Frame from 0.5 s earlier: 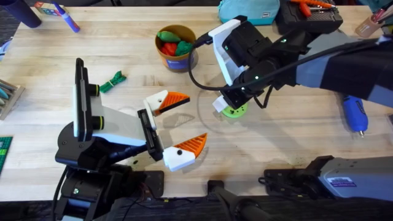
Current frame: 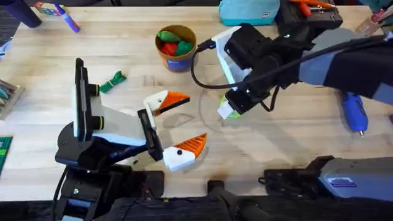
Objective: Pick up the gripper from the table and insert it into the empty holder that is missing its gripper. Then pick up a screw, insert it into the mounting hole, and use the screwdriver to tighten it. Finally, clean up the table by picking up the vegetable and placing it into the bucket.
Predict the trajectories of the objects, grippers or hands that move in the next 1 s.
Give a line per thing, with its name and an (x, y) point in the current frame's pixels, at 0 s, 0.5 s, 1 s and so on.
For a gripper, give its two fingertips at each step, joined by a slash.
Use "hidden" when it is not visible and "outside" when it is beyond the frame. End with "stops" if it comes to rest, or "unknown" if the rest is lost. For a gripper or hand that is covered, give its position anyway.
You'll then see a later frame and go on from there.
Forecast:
right gripper: (227, 117)/(247, 98) (225, 118)/(241, 99) (226, 114)/(237, 101)

